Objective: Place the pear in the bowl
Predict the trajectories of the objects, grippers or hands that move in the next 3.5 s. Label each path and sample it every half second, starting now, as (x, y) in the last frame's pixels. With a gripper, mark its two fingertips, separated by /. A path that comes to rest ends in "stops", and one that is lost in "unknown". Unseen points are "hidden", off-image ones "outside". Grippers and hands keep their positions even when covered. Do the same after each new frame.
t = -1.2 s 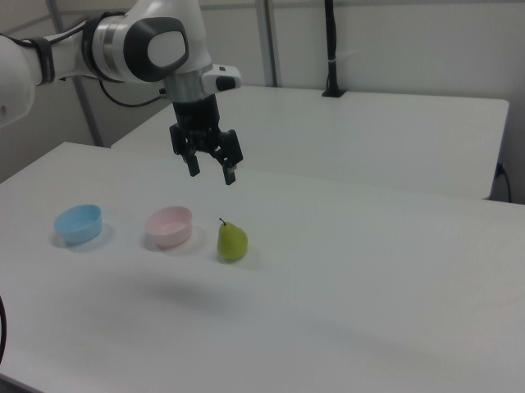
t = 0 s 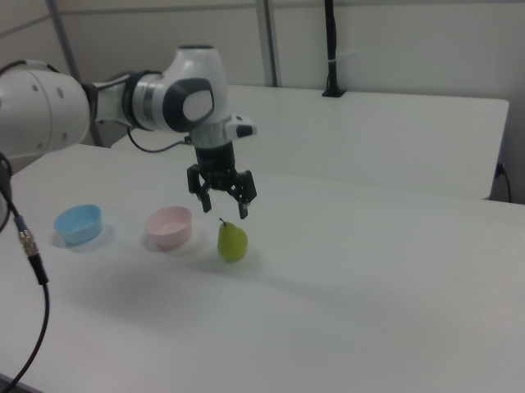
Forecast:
green pear: (232, 242) (232, 242) (235, 235) (220, 223) (191, 213) (164, 204) (168, 214) (170, 219)
gripper: (244, 217)/(210, 212) (244, 238)/(211, 235) (248, 241)/(225, 240) (243, 203)/(219, 200) (187, 188)/(166, 186) (178, 207)/(157, 205) (183, 213)/(154, 210) (181, 184)/(152, 181)

